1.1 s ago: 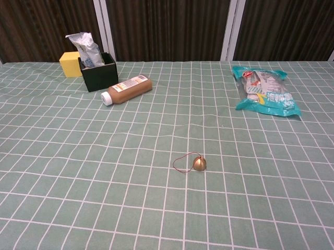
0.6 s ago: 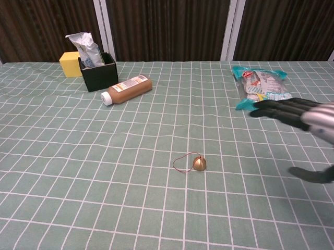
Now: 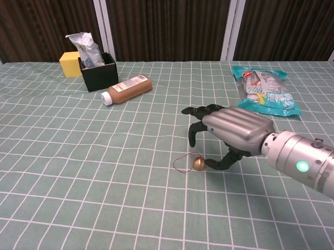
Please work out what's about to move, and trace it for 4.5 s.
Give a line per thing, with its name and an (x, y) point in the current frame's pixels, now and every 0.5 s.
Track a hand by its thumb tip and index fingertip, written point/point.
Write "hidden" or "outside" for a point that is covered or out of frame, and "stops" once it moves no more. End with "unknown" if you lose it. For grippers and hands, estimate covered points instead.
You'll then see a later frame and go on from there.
small brass bell with red cord: (199, 164) (199, 164) (199, 164) (199, 164) (203, 160) (218, 143) (208, 151) (209, 162) (211, 168) (212, 169)
five-fingered robot hand: (205, 162)/(193, 146) (199, 162)/(193, 154) (199, 161)/(197, 156) (200, 160)/(200, 156) (203, 154)/(203, 150) (218, 137)/(218, 134) (209, 146)/(209, 142) (209, 157)/(209, 154) (215, 157)/(204, 133) outside

